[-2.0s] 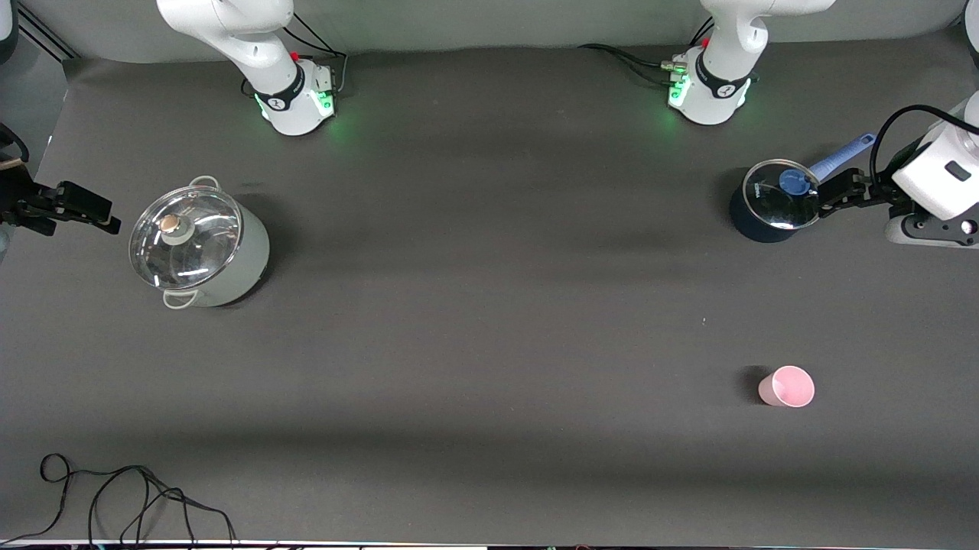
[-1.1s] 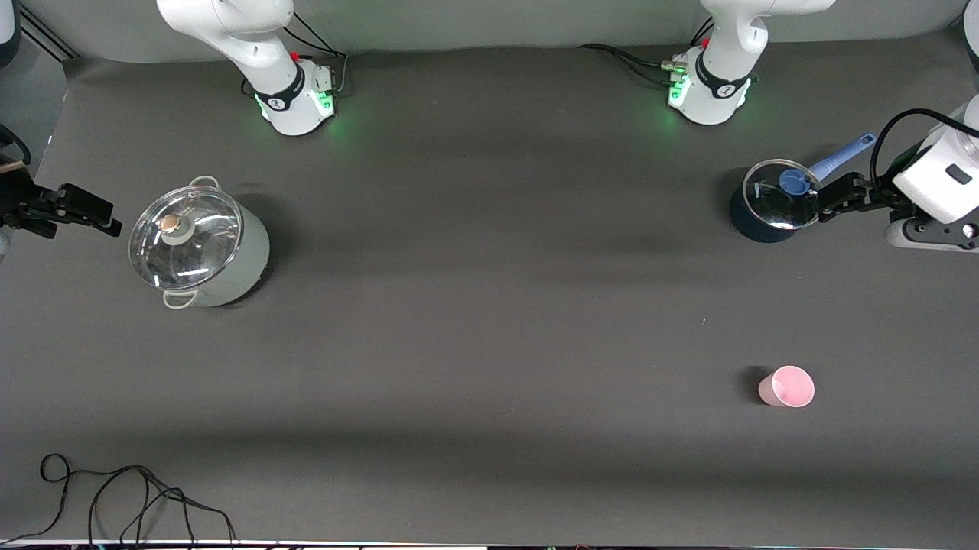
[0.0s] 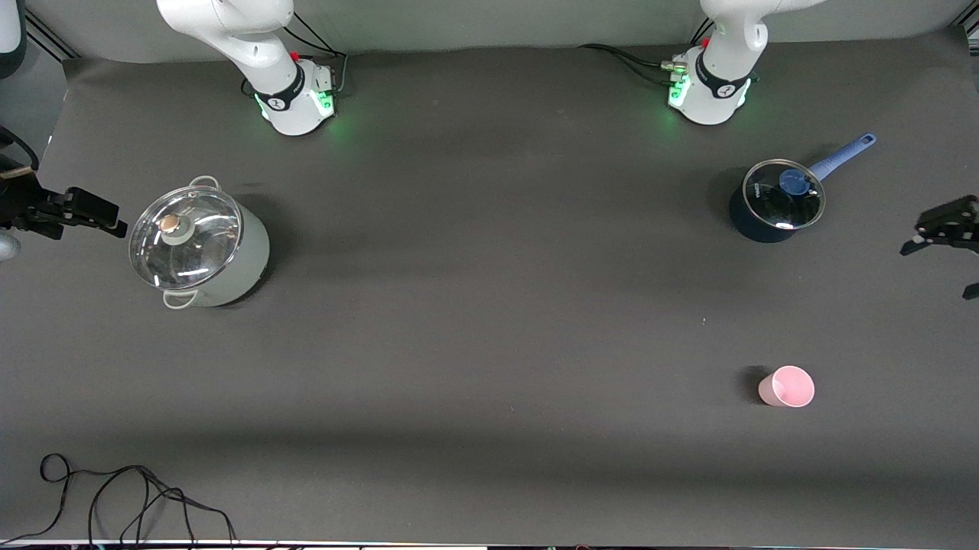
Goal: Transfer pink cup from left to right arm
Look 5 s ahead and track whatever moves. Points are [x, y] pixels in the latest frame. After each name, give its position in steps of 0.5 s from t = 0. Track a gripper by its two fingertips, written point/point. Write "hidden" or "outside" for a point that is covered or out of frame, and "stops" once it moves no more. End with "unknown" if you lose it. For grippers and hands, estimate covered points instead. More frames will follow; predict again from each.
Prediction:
pink cup: [786, 387] [786, 387] [786, 387] [786, 387] [786, 387] [786, 387] [786, 387] [786, 387] [783, 387] [753, 377] [686, 350]
robot's left gripper: [904, 252]/[962, 292] [919, 283]/[950, 330] [865, 313]/[887, 358] [824, 330]/[847, 370] [805, 340]/[833, 377] [783, 353]/[812, 389] [772, 364]/[802, 400] [763, 371]/[792, 406] [763, 382]/[784, 405] [746, 386]/[768, 410] [684, 359]/[706, 387]

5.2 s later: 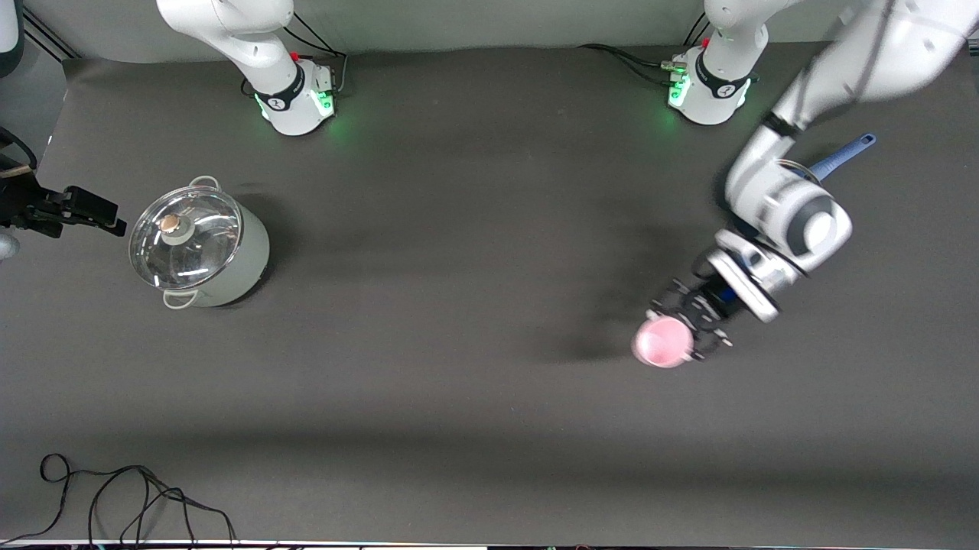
pink cup: [662, 341] [577, 280] [492, 219] [471, 205] [472, 206] [474, 207] [475, 208] [476, 209] [470, 203] [473, 202] [410, 218]
robot's left gripper: [642, 335]/[664, 363] [521, 245]/[541, 275] [476, 208]/[496, 239] [467, 200]/[487, 231] [467, 201]/[488, 233] [468, 202]/[489, 234] [471, 204]/[492, 235] [471, 204]/[492, 236] [467, 200]/[487, 231] [468, 199]/[490, 232] [475, 198]/[507, 244]
robot's right gripper: [63, 231]/[121, 230] [62, 231]/[121, 230] [67, 229]/[124, 233] [162, 181]/[194, 214] [329, 147]/[349, 199] [418, 177]/[434, 232] [429, 158]/[462, 203] [442, 158]/[480, 195] [456, 178]/[467, 189] [460, 183]/[462, 186] [438, 196]/[440, 197]

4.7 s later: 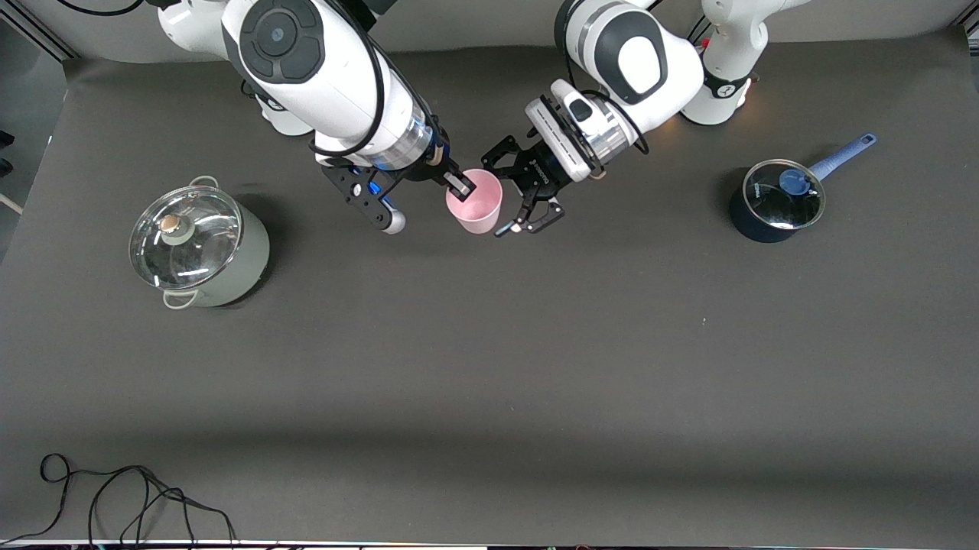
pink cup: [474, 202] [378, 226] [302, 252] [287, 284] [272, 315] [270, 331] [275, 338] [281, 344] stops
robot's left gripper: [469, 198]/[494, 235] [485, 210]/[519, 256] [540, 265]/[579, 303] [571, 291]/[613, 328] [605, 324]/[647, 363] [613, 334]/[655, 377] [631, 326]/[669, 374] [690, 274]/[727, 315] [755, 228]/[802, 254] [779, 208]/[836, 212] [798, 212]/[858, 214]
robot's right gripper: [459, 183]/[461, 185] [403, 206]/[406, 207] [242, 244]/[245, 245] [199, 284]/[202, 284] [235, 317]/[238, 317] [261, 333]/[263, 333] [257, 338]/[273, 339] [199, 313]/[243, 314] [129, 247]/[182, 245] [86, 224]/[144, 224] [92, 225]/[149, 225]

